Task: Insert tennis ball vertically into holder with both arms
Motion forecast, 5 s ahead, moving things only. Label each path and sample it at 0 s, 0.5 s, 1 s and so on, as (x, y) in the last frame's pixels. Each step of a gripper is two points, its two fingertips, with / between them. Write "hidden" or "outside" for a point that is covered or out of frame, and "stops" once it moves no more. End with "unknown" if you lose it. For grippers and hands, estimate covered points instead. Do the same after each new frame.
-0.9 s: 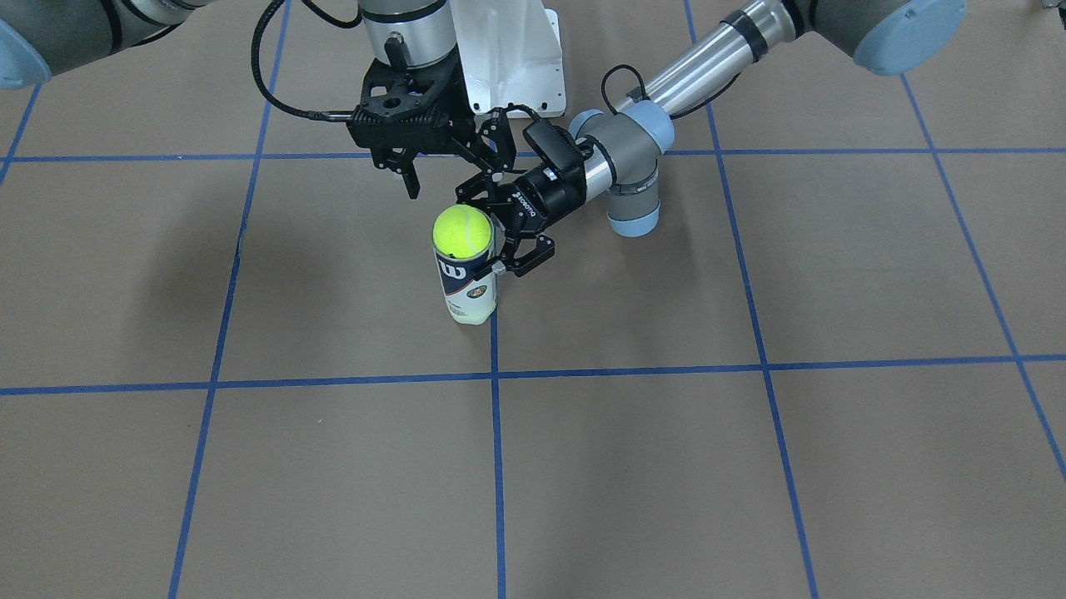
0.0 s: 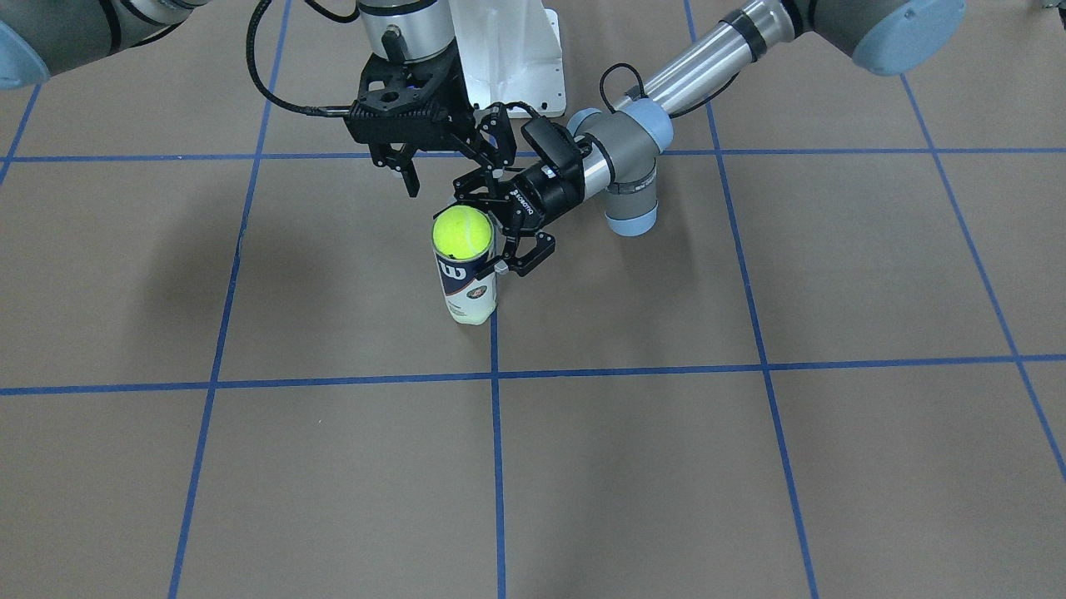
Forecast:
yellow tennis ball: (461, 233) (462, 240) (462, 247) (463, 254) (464, 258) stops
robot's left gripper: (473, 274)/(436, 225) (472, 274)/(434, 224) (473, 274)/(435, 225) (474, 274)/(437, 225) (474, 274)/(437, 225) (474, 274)/(436, 224) (463, 255)/(425, 203) (464, 237)/(420, 181) (551, 283)/(495, 230) (761, 361)/(686, 320) (999, 401)/(906, 368)
robot's right gripper: (492, 194)/(419, 194) (485, 201)/(412, 201) (464, 210)/(436, 210) (455, 225)/(455, 225) (459, 214)/(458, 214) (397, 207)/(343, 207) (265, 255)/(167, 255) (197, 286)/(96, 289) (31, 325)/outside outside outside

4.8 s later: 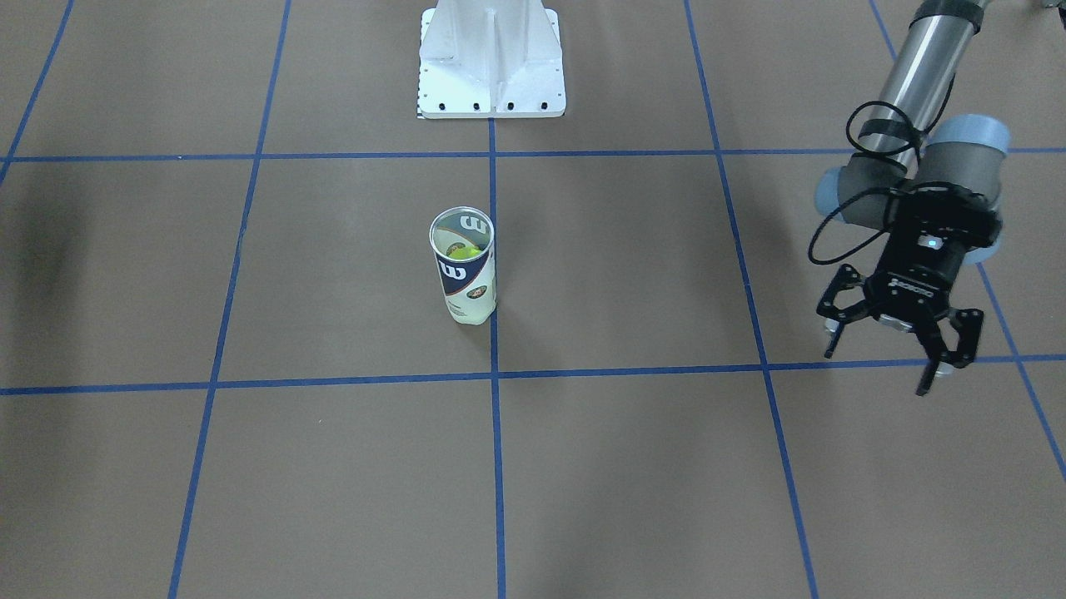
robot's left gripper: (917, 391)/(831, 357) outside/(1063, 384) outside outside outside outside outside outside outside stops

